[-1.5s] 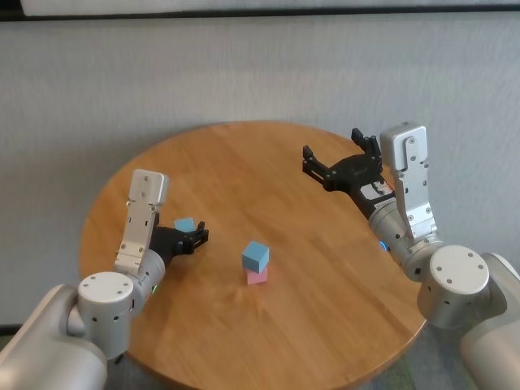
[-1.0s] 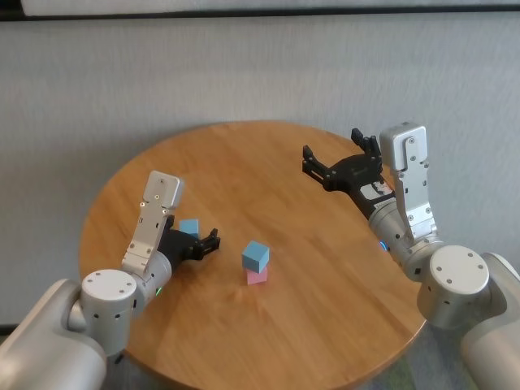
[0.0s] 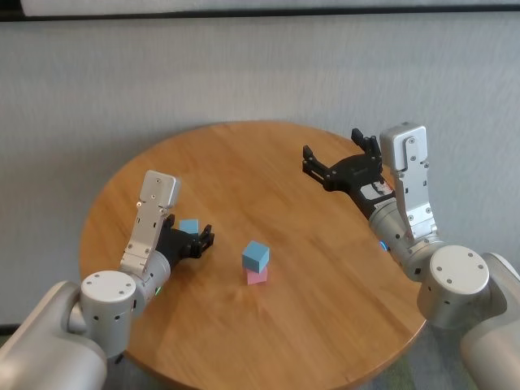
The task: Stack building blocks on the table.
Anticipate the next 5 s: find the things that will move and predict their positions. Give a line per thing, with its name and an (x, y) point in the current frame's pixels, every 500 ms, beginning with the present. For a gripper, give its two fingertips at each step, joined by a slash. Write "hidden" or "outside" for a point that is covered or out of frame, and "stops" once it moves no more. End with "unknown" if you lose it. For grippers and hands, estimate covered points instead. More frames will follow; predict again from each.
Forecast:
light blue cube: (189, 230) (188, 230) (188, 230) (178, 221) (223, 215) (248, 235) (255, 243) stops
robot's left gripper: (169, 219)/(202, 229) (175, 221)/(196, 227) (176, 220)/(193, 224) (183, 208)/(199, 214) (221, 203)/(236, 213) (252, 219)/(264, 232) (262, 231)/(274, 244) stops

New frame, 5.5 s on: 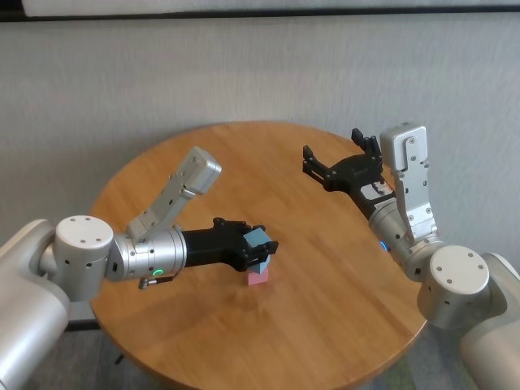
robot's left gripper: (262, 233)/(273, 245) (262, 235)/(273, 247) (260, 232)/(275, 250) (256, 222)/(280, 248) (247, 199)/(277, 227) (219, 166)/(255, 190) (180, 141)/(223, 159) (168, 128)/(214, 143) (172, 125)/(219, 140) (175, 129)/(222, 143) (176, 131)/(223, 145)
robot's right gripper: (303, 150)/(347, 134) (303, 150)/(347, 134) (303, 150)/(347, 134) (303, 150)/(347, 134) (303, 150)/(347, 134) (302, 149)/(346, 133) (295, 149)/(339, 132) (288, 157)/(332, 138) (293, 163)/(338, 144) (290, 166)/(335, 147) (289, 167)/(333, 148)

